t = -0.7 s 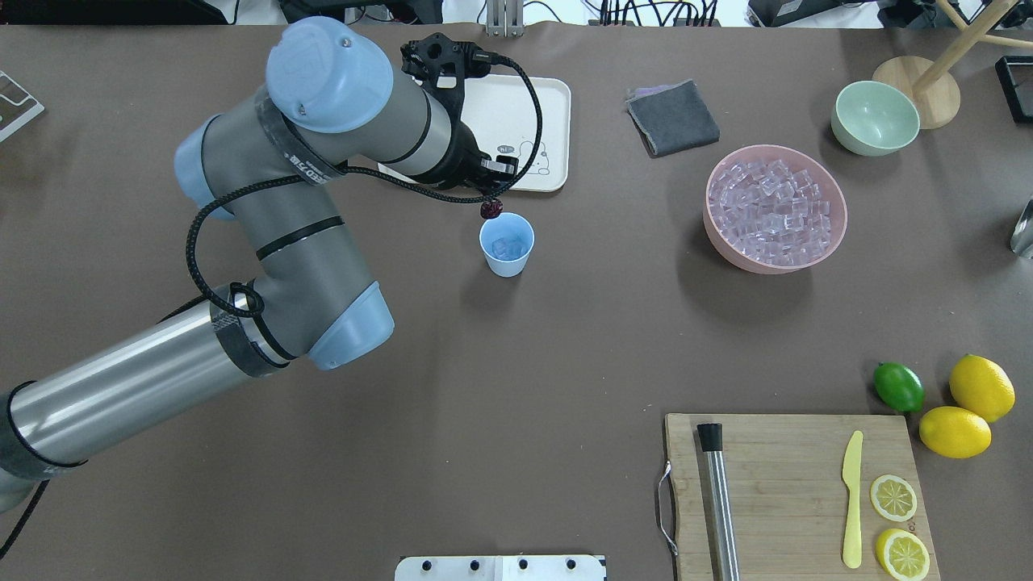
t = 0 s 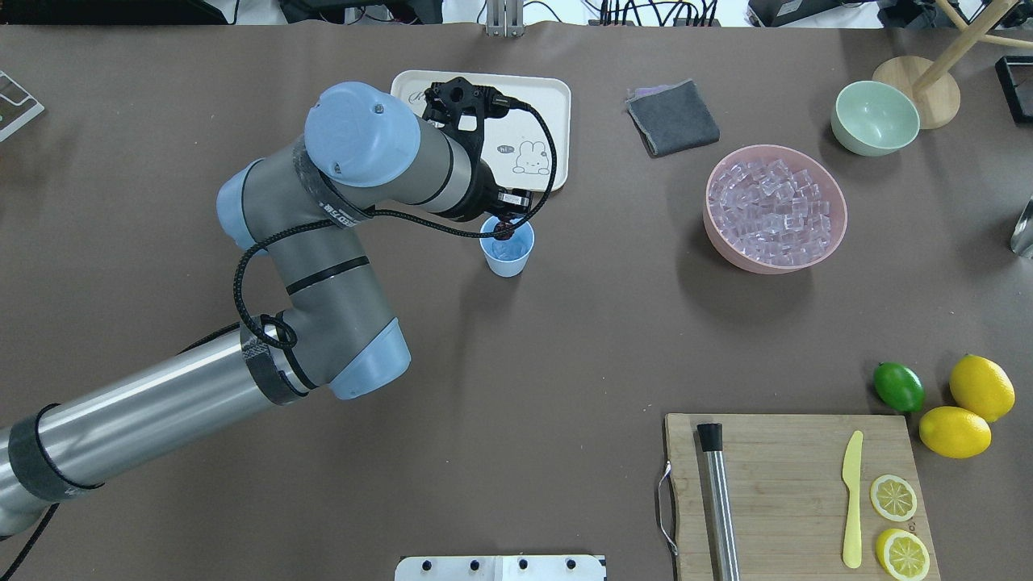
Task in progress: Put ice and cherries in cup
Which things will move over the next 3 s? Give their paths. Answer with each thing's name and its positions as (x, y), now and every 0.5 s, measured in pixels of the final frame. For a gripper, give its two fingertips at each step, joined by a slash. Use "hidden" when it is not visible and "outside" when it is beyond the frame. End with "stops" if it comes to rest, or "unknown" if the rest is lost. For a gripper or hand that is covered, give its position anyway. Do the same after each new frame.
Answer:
dark red cherries: (502, 231) (503, 242) (504, 252) stops
robot's left gripper: (504, 214)/(515, 216) (496, 224)/(522, 228) (441, 180)/(498, 186) (212, 110)/(266, 107) outside/(17, 117) outside outside

